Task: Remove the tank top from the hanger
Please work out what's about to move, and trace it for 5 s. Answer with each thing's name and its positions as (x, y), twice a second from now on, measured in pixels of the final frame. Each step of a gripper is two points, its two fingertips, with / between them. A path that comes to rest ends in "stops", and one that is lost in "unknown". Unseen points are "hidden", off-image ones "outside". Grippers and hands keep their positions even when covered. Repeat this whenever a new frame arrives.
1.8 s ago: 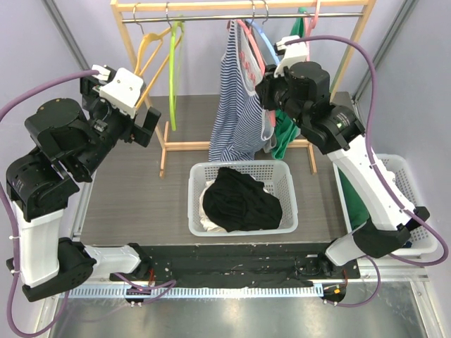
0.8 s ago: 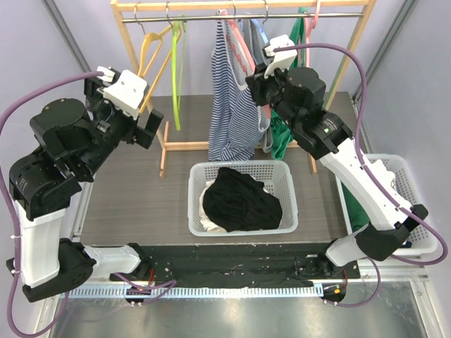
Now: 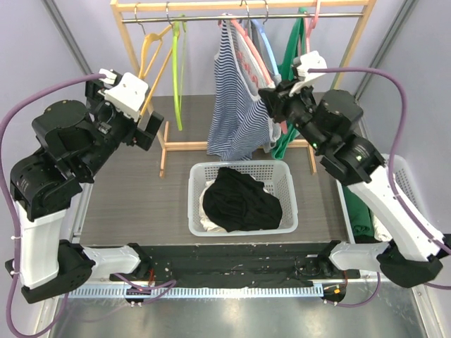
blue and white striped tank top: (240, 107) (243, 108) (247, 109) (237, 166) (262, 146) (279, 130) (260, 154) (249, 173) (244, 189) (244, 191) (239, 186)
pink hanger with wavy bar: (258, 69) (270, 64) (282, 60) (258, 115) (281, 100) (287, 90) (261, 124) (248, 146) (239, 164) (233, 171) (230, 161)
robot's left gripper: (122, 93)/(158, 115) (120, 90)/(157, 112) (125, 93)/(160, 116) (134, 97)/(166, 124) (142, 96)/(172, 125) (142, 97)/(172, 126) (141, 96)/(172, 126) (162, 119)/(180, 160) (187, 135)/(194, 175) (193, 162)/(193, 163) (193, 139)/(193, 140)
robot's right gripper: (261, 89)/(265, 88) (284, 99)/(287, 96) (325, 113)/(327, 108) (276, 146)/(278, 142) (326, 126)/(328, 122) (319, 130)/(321, 126) (303, 154)/(304, 149) (283, 176)/(283, 172) (280, 185)/(280, 181) (279, 184)/(280, 180) (278, 163)/(291, 142)

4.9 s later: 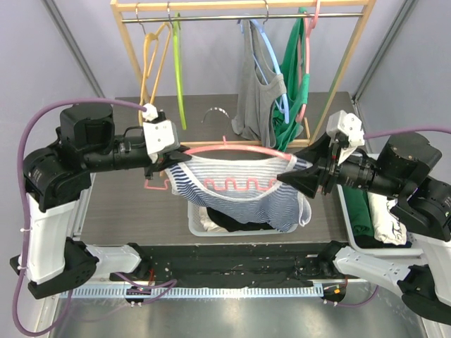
blue and white striped tank top: (240, 189) (239, 177) (238, 165) (238, 164) (237, 165) (240, 164) (245, 162) (250, 161) (250, 165) (246, 168) (239, 169)
pink hanger with wavy bar: (230, 165) (229, 147) (228, 130) (227, 128) (225, 131) (227, 132) (229, 134) (231, 136) (231, 137) (232, 134) (232, 128)
robot's left gripper: (191, 153)/(192, 154) (187, 116)/(188, 117) (185, 113)/(186, 114) (181, 117)/(182, 118) (181, 119)/(181, 119) (181, 120)/(181, 121) (181, 122)/(182, 123) (184, 121)/(184, 123) (185, 124)/(185, 125) (190, 121)/(190, 122) (185, 115)/(186, 116)
robot's right gripper: (275, 173)/(281, 157) (316, 145)/(340, 132) (302, 140)/(312, 134) (281, 131)/(294, 125) (284, 132)/(297, 127) (278, 133)/(286, 130) (275, 131)/(275, 131) (330, 125)/(330, 125) (326, 135)/(326, 135) (330, 149)/(330, 149) (320, 159)/(320, 159)

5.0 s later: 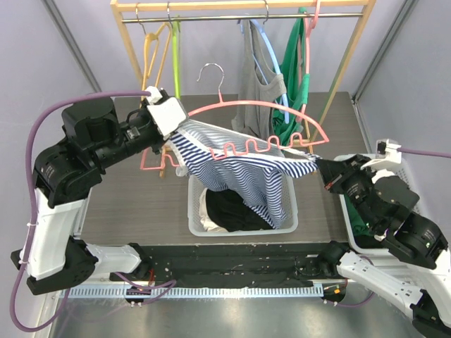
blue and white striped tank top: (240, 169) (234, 170) (230, 188) (235, 190) (235, 193) (237, 194) (237, 194) (240, 188) (246, 176) (250, 171) (249, 175)
pink hanger with wavy bar: (233, 128) (231, 122) (235, 136) (238, 152) (238, 163) (238, 172) (240, 175) (256, 168) (282, 154) (295, 147) (293, 151)
robot's left gripper: (185, 115)/(186, 116) (184, 109)/(185, 110) (198, 116)/(198, 117) (204, 128)/(204, 129) (205, 137)/(205, 138) (204, 143)/(205, 144) (204, 141)/(204, 142) (198, 106)/(213, 143) (213, 129)/(223, 154) (234, 141)/(243, 162) (246, 150)/(246, 150)
robot's right gripper: (320, 159)/(320, 159) (301, 166)/(308, 166) (301, 165)/(319, 155) (285, 169)/(297, 153) (279, 175)/(290, 157) (279, 178)/(290, 159) (277, 176)/(278, 175) (301, 175)/(304, 173) (338, 163)/(342, 161) (337, 165)/(340, 162) (332, 167)/(335, 164)

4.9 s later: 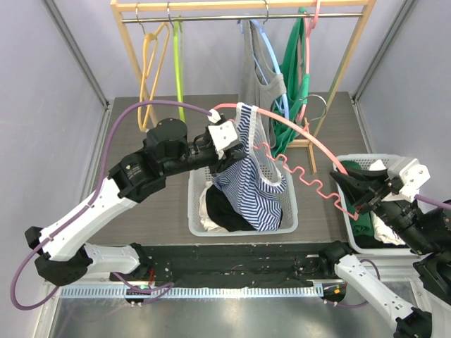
blue and white striped tank top: (250, 175) (247, 177) (246, 179) (246, 179) (246, 180) (245, 177) (239, 163) (234, 178) (236, 191) (236, 206) (237, 203)
pink hanger with wavy bar: (292, 149) (294, 156) (297, 159) (297, 161) (297, 162) (297, 165) (304, 171) (327, 166) (328, 153) (311, 142) (307, 134)
robot's left gripper: (244, 147)/(247, 154) (243, 146)/(243, 146) (210, 112)/(224, 133) (233, 139)/(242, 158) (240, 147)/(241, 149) (234, 136)/(234, 136) (207, 102)/(207, 102) (211, 121)/(211, 121) (232, 136)/(232, 136) (240, 177)/(240, 177) (237, 195)/(237, 195)
robot's right gripper: (333, 166)/(336, 164) (332, 169)/(335, 166) (334, 177)/(337, 175) (336, 177)/(339, 174) (334, 176)/(338, 174) (331, 176)/(334, 173) (339, 182)/(342, 179) (379, 195)/(382, 193) (380, 180)/(384, 179) (346, 157)/(350, 156) (342, 147)/(345, 146)

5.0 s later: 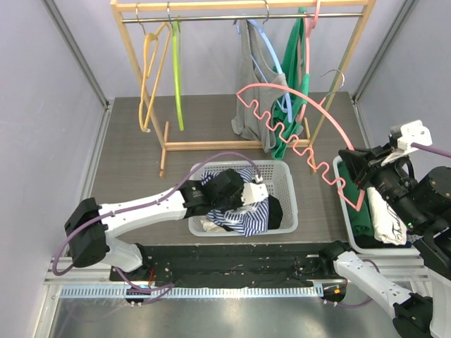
pink hanger with wavy bar: (307, 134) (308, 132) (295, 116) (282, 99) (233, 106) (226, 94) (225, 79) (206, 86) (204, 79) (204, 60) (199, 60)
lime green hanger: (178, 70) (179, 70) (178, 70) (177, 70) (163, 70) (164, 70) (166, 69) (168, 69) (177, 72) (178, 69) (182, 65)
yellow hanger: (153, 73) (152, 73) (153, 73) (153, 73) (151, 73) (148, 71) (147, 69) (152, 71) (154, 72) (159, 70) (161, 67)
robot's left gripper: (236, 198)/(236, 198) (232, 199)/(236, 223) (239, 166)/(249, 195) (181, 104)/(207, 140) (123, 48)/(169, 79) (99, 45)/(150, 72) (90, 46)/(142, 70) (70, 55)/(123, 77) (71, 59)/(123, 80) stops
robot's right gripper: (342, 147)/(346, 146) (351, 151)/(355, 149) (334, 139)/(337, 137) (327, 117)/(330, 115) (265, 97)/(268, 94) (243, 112)/(246, 110) (245, 86)/(249, 84) (212, 89)/(214, 86) (213, 84)/(215, 82) (224, 65)/(227, 63) (217, 63)/(219, 61)

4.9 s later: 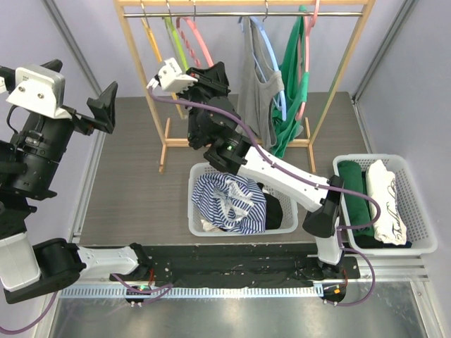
pink hanger with wavy bar: (199, 60) (197, 60) (188, 63) (184, 63) (195, 60) (184, 67) (184, 62) (185, 59) stops
lime green hanger: (182, 65) (183, 65) (180, 65) (178, 65) (174, 67) (171, 67) (171, 64) stops
robot's left gripper: (69, 60)/(121, 80) (66, 63)/(118, 82) (67, 65)/(118, 84) (67, 65)/(118, 84) (76, 69)/(125, 88) (133, 89)/(170, 112) (166, 94)/(198, 115) (174, 94)/(204, 114) (181, 88)/(210, 105) (190, 96)/(215, 115) (189, 97)/(214, 116)
robot's right gripper: (217, 65)/(220, 63) (214, 64)/(216, 61) (208, 67)/(210, 65) (201, 69)/(204, 67) (202, 91)/(221, 77) (282, 59)/(319, 54) (261, 65)/(294, 59) (262, 67)/(289, 63) (264, 86)/(275, 84) (275, 85)/(279, 85) (275, 79)/(278, 78)

